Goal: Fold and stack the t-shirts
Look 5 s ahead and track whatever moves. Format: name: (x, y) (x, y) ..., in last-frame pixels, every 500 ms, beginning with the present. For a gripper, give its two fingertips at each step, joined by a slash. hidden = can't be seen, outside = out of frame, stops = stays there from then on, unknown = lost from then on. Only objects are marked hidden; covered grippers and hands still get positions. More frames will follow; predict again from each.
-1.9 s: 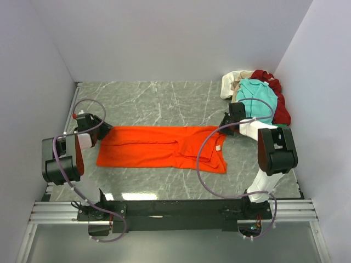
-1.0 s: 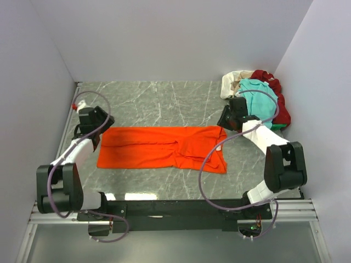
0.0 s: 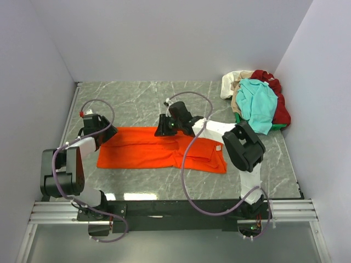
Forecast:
orange t-shirt: (163, 148) (163, 148) (163, 148) (163, 148) (163, 148) (163, 148) (165, 147) (169, 142) (171, 141) (171, 141) (177, 144)
robot's left gripper: (111, 135)/(117, 129) (109, 135)/(115, 129) (107, 135)/(113, 129) (107, 135)/(113, 129) (106, 134)/(112, 129) (130, 129)/(137, 125) (132, 137)/(139, 133) (136, 144)/(143, 140) (132, 149)/(140, 145) (132, 155)/(140, 151) (147, 167)/(154, 163)
robot's right gripper: (155, 135)/(159, 135) (149, 138)/(153, 138) (147, 141)/(151, 140) (148, 143)/(152, 142) (149, 145)/(153, 144) (174, 134)/(179, 134) (196, 140)/(201, 142) (195, 120)/(200, 121) (199, 117)/(203, 118) (200, 130)/(204, 131) (196, 115)/(201, 116)

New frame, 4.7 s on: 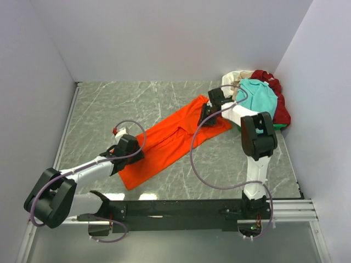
orange t-shirt: (172, 141) (179, 146) (182, 148) (182, 148) (182, 148) (184, 146) (185, 144) stops
robot's left gripper: (136, 157)/(144, 153) (154, 177)/(162, 174) (163, 188)/(171, 186) (159, 191)/(168, 189) (166, 192)/(174, 191) (181, 191)/(189, 190) (186, 186)/(193, 186) (166, 167)/(174, 166) (156, 177)/(163, 176) (158, 182)/(165, 181) (159, 183)/(166, 182)
robot's right gripper: (198, 124)/(202, 126) (195, 110)/(200, 111) (196, 109)/(201, 110) (201, 112)/(206, 113) (195, 122)/(200, 123) (188, 111)/(192, 112) (184, 110)/(188, 111) (190, 108)/(194, 108) (199, 161)/(203, 161) (207, 181)/(212, 181) (205, 191)/(210, 191)

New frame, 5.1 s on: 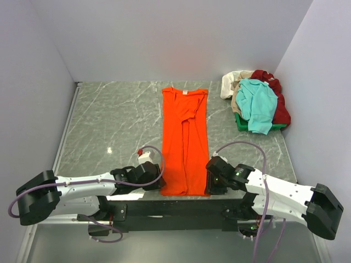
orange t-shirt: (185, 143) (185, 143) (185, 143) (185, 143) (185, 139) (185, 134) (185, 128) (185, 123) stops
robot's left gripper: (159, 184)/(166, 183) (160, 190)/(167, 190) (162, 192)/(165, 192) (165, 191)/(165, 191) (166, 180)/(166, 180) (166, 169)/(166, 169) (167, 149)/(167, 149) (169, 128)/(169, 128) (168, 123)/(168, 123) (162, 123)/(171, 119) (159, 126)/(168, 124)
robot's right gripper: (205, 193)/(210, 193) (206, 194)/(211, 194) (206, 194)/(208, 194) (206, 193)/(206, 193) (202, 182)/(202, 182) (198, 169)/(198, 169) (199, 147)/(199, 147) (199, 125)/(199, 125) (202, 123)/(202, 123) (199, 118)/(209, 120) (200, 124)/(211, 126)

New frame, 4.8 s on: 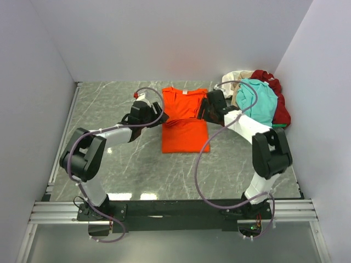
orange t-shirt: (185, 121) (185, 121) (185, 121) (185, 121) (185, 121) (185, 121) (185, 121) (184, 126) (183, 130) (183, 129) (184, 126)
robot's left gripper: (159, 120)/(169, 117) (160, 142)/(169, 140) (160, 147)/(168, 145) (159, 147)/(167, 146) (161, 150)/(166, 149) (165, 149)/(166, 149) (164, 150)/(164, 150) (161, 146)/(161, 146) (158, 146)/(158, 146) (163, 145)/(163, 145) (160, 127)/(160, 127)
robot's right gripper: (199, 116)/(211, 119) (202, 138)/(212, 141) (203, 145)/(211, 146) (205, 148)/(208, 149) (206, 148)/(206, 149) (206, 148)/(206, 148) (208, 149)/(208, 149) (209, 147)/(209, 147) (210, 149)/(210, 149) (213, 137)/(213, 137) (211, 116)/(211, 116)

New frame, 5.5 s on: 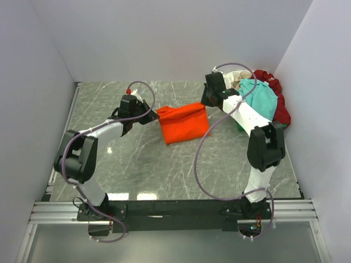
orange t-shirt: (184, 123) (184, 120) (184, 116) (184, 114) (184, 114) (184, 114) (184, 114) (184, 114) (182, 114) (167, 114) (134, 113)
robot's left gripper: (159, 116)/(159, 116) (158, 111)/(158, 111) (158, 107)/(158, 107) (148, 103)/(157, 97) (155, 116)/(163, 111) (160, 118)/(168, 113) (160, 111)/(168, 107) (162, 111)/(170, 107) (165, 111)/(165, 111) (149, 112)/(149, 112) (116, 112)/(116, 112)
robot's right gripper: (205, 102)/(205, 102) (203, 98)/(203, 98) (202, 96)/(202, 96) (202, 88)/(217, 91) (193, 106)/(206, 108) (187, 115)/(199, 116) (186, 115)/(198, 116) (185, 115)/(197, 116) (186, 118)/(198, 119) (191, 113)/(203, 114) (193, 119)/(206, 120)

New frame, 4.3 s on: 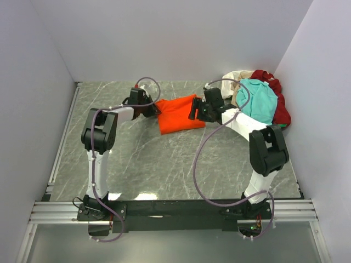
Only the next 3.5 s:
orange t-shirt: (179, 115) (152, 113) (125, 112) (109, 109) (94, 106) stops
robot's left gripper: (160, 112)/(160, 112) (132, 112)/(132, 112) (100, 107)/(100, 107) (80, 99)/(80, 99) (70, 104)/(83, 95) (93, 98)/(107, 89) (128, 119)/(146, 116) (130, 121)/(147, 120)
robot's right gripper: (189, 117)/(201, 119) (192, 116)/(205, 117) (192, 118)/(205, 119) (192, 120)/(204, 120) (192, 121)/(205, 121) (198, 118)/(212, 119) (214, 123)/(230, 125) (223, 120)/(239, 124)

